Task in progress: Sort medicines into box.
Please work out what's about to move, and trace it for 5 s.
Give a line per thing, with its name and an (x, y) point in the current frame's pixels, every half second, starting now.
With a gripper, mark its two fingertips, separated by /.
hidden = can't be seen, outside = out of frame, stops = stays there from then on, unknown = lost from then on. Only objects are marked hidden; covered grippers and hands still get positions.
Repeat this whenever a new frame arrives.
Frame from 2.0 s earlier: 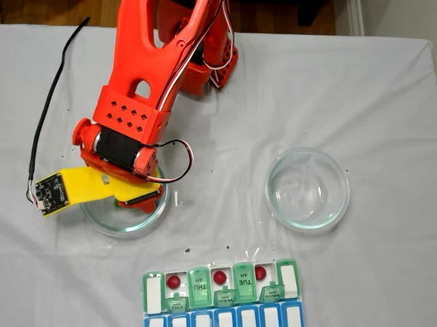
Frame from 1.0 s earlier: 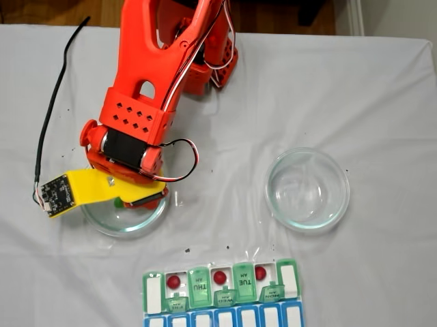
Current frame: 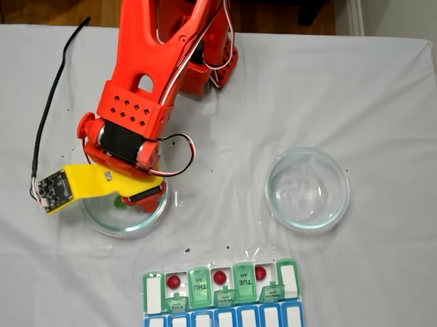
gripper: (144, 179)/(152, 199) (138, 179)/(146, 199) (137, 181)/(145, 200) (131, 182)/(138, 201) (132, 179)/(140, 198) (132, 180)/(138, 196) (132, 180)/(137, 191) (132, 180)/(136, 188) (133, 179)/(136, 185) (129, 173)/(131, 181) (184, 239)/(188, 247)

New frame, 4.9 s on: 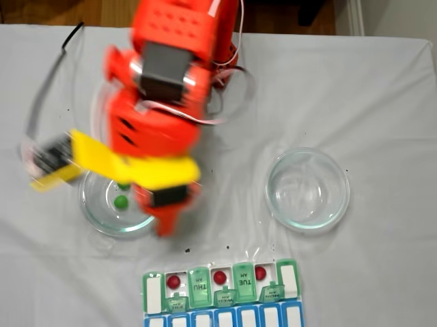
green round pill: hidden (257, 262) (260, 265) (264, 271) (265, 279) (261, 282) stops
gripper: (154, 218)/(156, 226) (256, 262)/(262, 269) (258, 259)/(263, 266) (268, 274)/(274, 280) (265, 273)/(283, 293) (226, 253)/(226, 254) (151, 200)/(151, 200) (123, 185)/(136, 195) (115, 179)/(134, 190) (109, 180)/(130, 190) (112, 177)/(133, 186)

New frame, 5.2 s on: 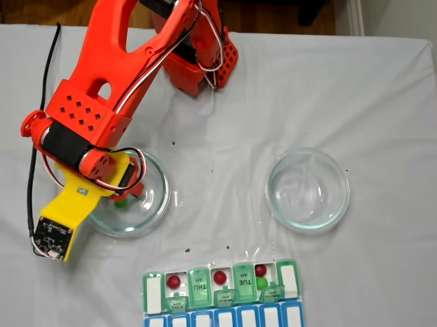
gripper: (110, 180)/(131, 189) (113, 177)/(134, 185) (115, 174)/(135, 185) (116, 176)/(134, 186) (117, 176)/(134, 185) (117, 177)/(131, 185) (116, 178)/(123, 182) (125, 182)/(131, 187) (189, 251)/(194, 259) (224, 282)/(229, 289) (222, 280)/(226, 287)

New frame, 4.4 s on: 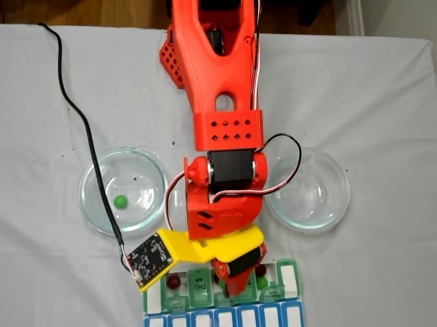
gripper: (224, 281)/(229, 288) (224, 281)/(228, 289) (210, 272)/(214, 280) (213, 263)/(217, 270) (213, 271)/(217, 278) (217, 283)/(221, 290) (219, 280)/(234, 304) (196, 248)/(197, 249) (118, 200)/(118, 200) (114, 180)/(126, 192) (113, 198)/(126, 209)

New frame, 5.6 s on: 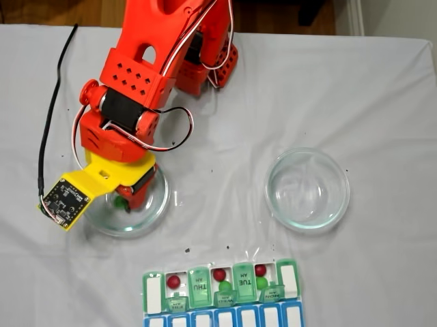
green round pill: (121, 202) (121, 202) (118, 200) (117, 200) (118, 200) (118, 200) (119, 199) (120, 199) (118, 201) (117, 204) (117, 211)
gripper: (116, 199)/(130, 209) (118, 197)/(132, 207) (114, 201)/(128, 212) (112, 204)/(126, 215) (112, 204)/(127, 215) (113, 203)/(128, 214) (115, 201)/(125, 208) (117, 199)/(126, 205) (115, 203)/(123, 209) (115, 201)/(122, 206) (115, 213)/(120, 220)

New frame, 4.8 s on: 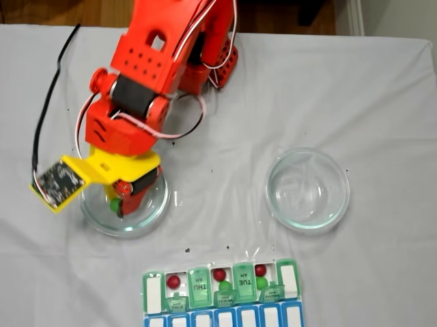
green round pill: (116, 205) (145, 245) (168, 279) (175, 289) (179, 292) stops
green MON AM pillbox lid: (272, 293) (272, 293) (272, 293) (272, 293) (272, 293) (272, 293) (272, 293) (271, 289) (269, 284) stops
gripper: (114, 207)/(120, 212) (147, 247)/(150, 253) (168, 286)/(171, 294) (178, 290)/(185, 306) (176, 282)/(178, 289) (284, 292)/(284, 292) (284, 308)/(284, 308) (274, 296)/(274, 296) (266, 271)/(266, 271) (256, 258)/(256, 258) (255, 279)/(255, 279)

